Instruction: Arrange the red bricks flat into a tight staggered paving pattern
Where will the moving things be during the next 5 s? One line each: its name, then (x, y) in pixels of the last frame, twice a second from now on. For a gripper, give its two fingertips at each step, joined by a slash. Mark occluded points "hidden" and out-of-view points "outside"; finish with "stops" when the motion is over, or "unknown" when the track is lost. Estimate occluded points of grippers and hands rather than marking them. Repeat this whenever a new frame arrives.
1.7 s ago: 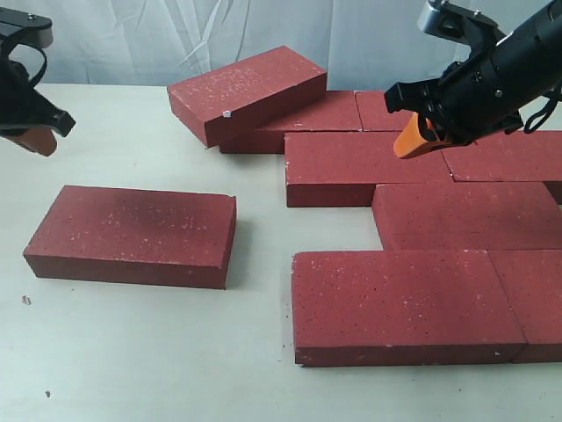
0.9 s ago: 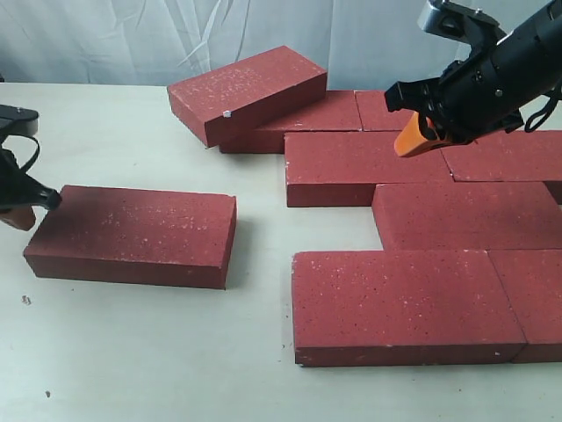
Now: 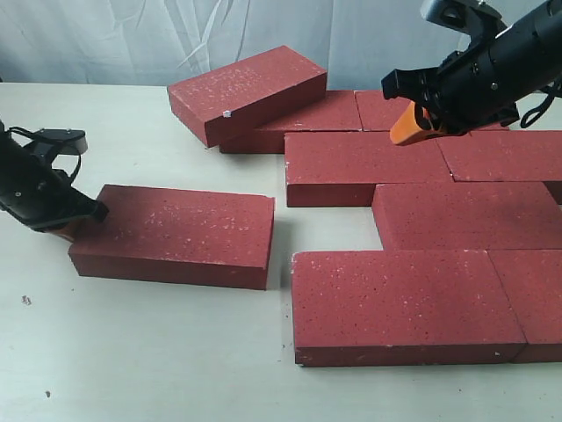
red brick: (174, 236) (193, 236) (200, 236) (200, 236) (200, 235) (200, 234) (200, 234) (199, 232) stops
robot's left gripper: (93, 242)/(93, 242) (121, 239)/(122, 239) (111, 237)/(111, 237) (112, 240)/(112, 240) (112, 241)/(112, 241) (110, 242)/(110, 242) (109, 242)/(109, 242) (109, 243)/(109, 243) (109, 243)/(109, 243) (105, 247)/(105, 247) (110, 250)/(110, 250)
robot's right gripper: (395, 138)/(395, 138) (390, 138)/(390, 138) (262, 229)/(262, 229) (242, 299)/(242, 299) (245, 295)/(245, 295) (245, 288)/(245, 288) (259, 273)/(259, 273) (259, 264)/(259, 264) (264, 260)/(264, 260) (265, 262)/(265, 262) (236, 246)/(236, 246)

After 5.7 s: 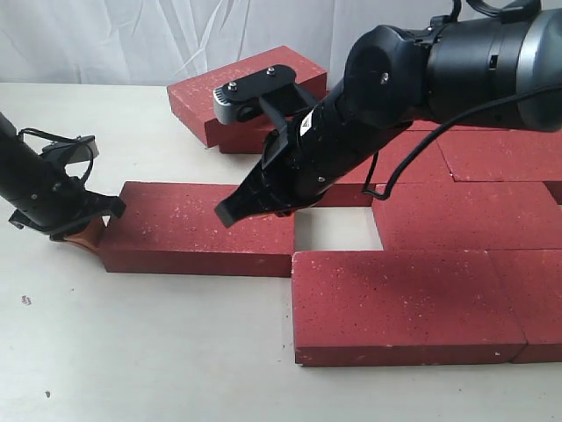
robot's left gripper: (114, 253)/(115, 253) (112, 256)/(112, 256) (111, 257)/(111, 257) (109, 256)/(110, 256) (109, 257)/(110, 257) (109, 257)/(110, 257) (105, 260)/(105, 260) (103, 261)/(104, 261) (106, 259)/(106, 259) (105, 257)/(106, 257) (101, 255)/(101, 255)
robot's right gripper: (254, 211)/(254, 211) (275, 205)/(275, 205) (298, 195)/(298, 195) (269, 234)/(269, 234) (259, 268)/(259, 268) (267, 262)/(267, 262) (262, 278)/(262, 278) (261, 274)/(261, 274) (248, 245)/(248, 245) (253, 267)/(253, 267) (261, 274)/(261, 274)

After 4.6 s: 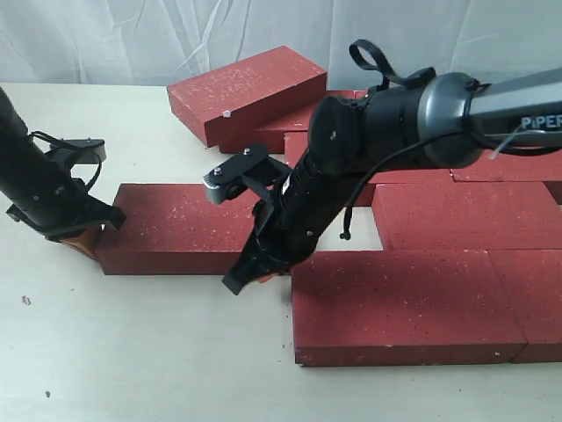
red brick: (196, 229) (196, 229) (196, 229) (208, 228) (222, 227) (237, 227) (271, 227) (292, 228) stops
robot's left gripper: (104, 256)/(104, 256) (101, 255)/(101, 255) (102, 255)/(102, 255) (120, 250)/(120, 250) (138, 249)/(138, 249) (149, 248)/(149, 248) (184, 251)/(184, 252) (201, 251)/(202, 251) (199, 252)/(200, 252) (174, 252)/(175, 252) (164, 213)/(164, 213)
robot's right gripper: (255, 276)/(255, 276) (264, 273)/(264, 273) (256, 259)/(256, 259) (248, 211)/(248, 211) (252, 203)/(252, 203) (253, 203)/(253, 203) (253, 203)/(253, 203) (253, 203)/(253, 203) (252, 204)/(252, 204) (258, 203)/(258, 203) (328, 158)/(328, 158)

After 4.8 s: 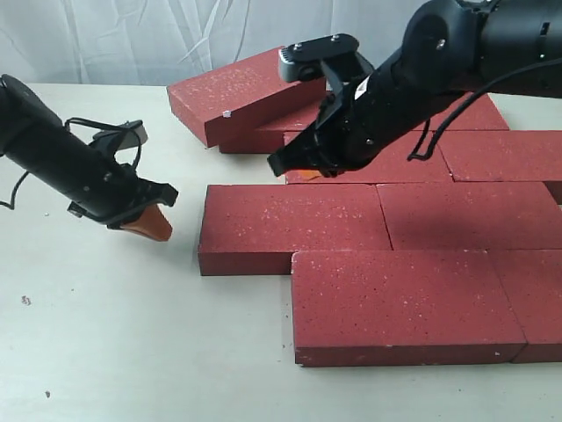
red brick with white chip: (247, 95) (247, 95) (247, 95) (247, 95) (247, 95) (247, 95) (245, 85) (200, 63) (137, 65) (100, 112) (109, 149)
robot's left gripper: (169, 237)/(169, 237) (163, 184)/(163, 184) (160, 125)/(161, 125) (156, 100)/(156, 100) (161, 118)/(162, 118) (161, 124)/(161, 124) (171, 110)/(171, 110) (154, 98)/(154, 98) (45, 88)/(45, 88) (23, 120)/(23, 120) (35, 148)/(35, 147)
robot's right gripper: (303, 175)/(303, 175) (351, 116)/(351, 116) (367, 54)/(367, 54) (369, 38)/(369, 38) (340, 55)/(340, 55) (333, 67)/(333, 67) (317, 73)/(317, 73) (302, 27)/(302, 27) (216, 49)/(216, 49) (183, 106)/(183, 106) (189, 160)/(189, 160)

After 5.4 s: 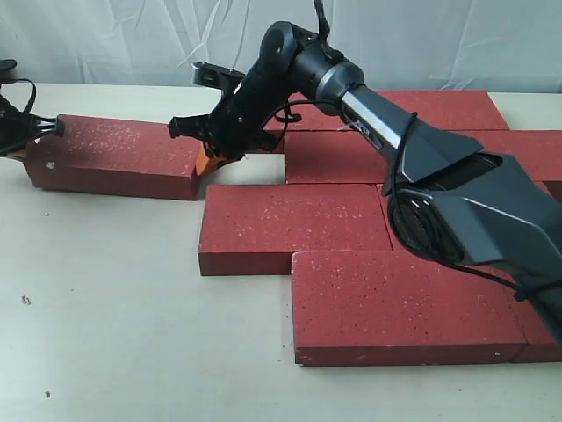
red brick with white chip: (114, 157) (121, 158) (113, 158) (117, 157) (121, 156) (123, 156) (123, 156) (123, 149) (126, 152) stops
robot's left gripper: (38, 158)/(39, 158) (37, 155)/(37, 155) (37, 152)/(38, 152) (41, 154)/(41, 154) (44, 157)/(44, 157) (47, 158)/(48, 158) (49, 160)/(50, 160) (48, 157)/(49, 157) (45, 145)/(46, 145) (61, 108)/(62, 108) (84, 98)/(84, 98)
robot's right gripper: (196, 172)/(196, 172) (225, 120)/(225, 120) (197, 175)/(197, 175) (196, 169)/(196, 169) (203, 161)/(203, 161) (215, 159)/(215, 159) (202, 170)/(202, 170) (200, 156)/(200, 156) (212, 149)/(212, 149) (226, 126)/(226, 126) (234, 75)/(234, 75)

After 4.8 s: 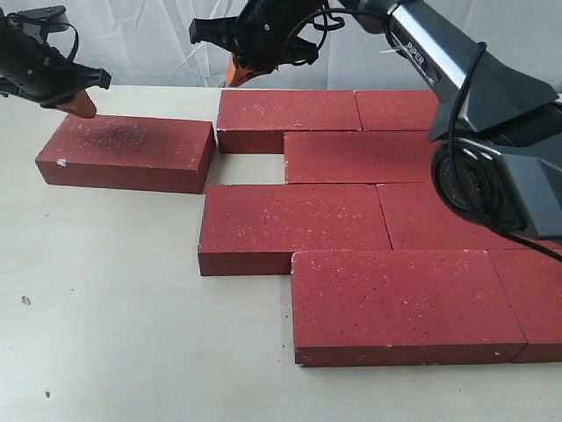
red brick with white chip: (128, 153) (128, 153) (128, 153) (128, 153) (128, 158) (128, 163) (126, 166) stops
robot's left gripper: (91, 112)/(92, 112) (68, 73)/(69, 73) (131, 80)/(131, 80) (148, 139)/(148, 139) (156, 152)/(156, 152) (164, 158)/(164, 158) (159, 162)/(159, 162) (168, 150)/(168, 150) (185, 151)/(185, 151) (174, 136)/(174, 136) (177, 151)/(177, 152)
robot's right gripper: (229, 82)/(229, 82) (252, 105)/(252, 105) (416, 113)/(416, 113) (438, 107)/(438, 107) (438, 106)/(438, 106) (438, 106)/(438, 106) (438, 106)/(438, 106) (437, 103)/(437, 103) (436, 101)/(436, 101) (435, 99)/(435, 99) (435, 96)/(435, 96)

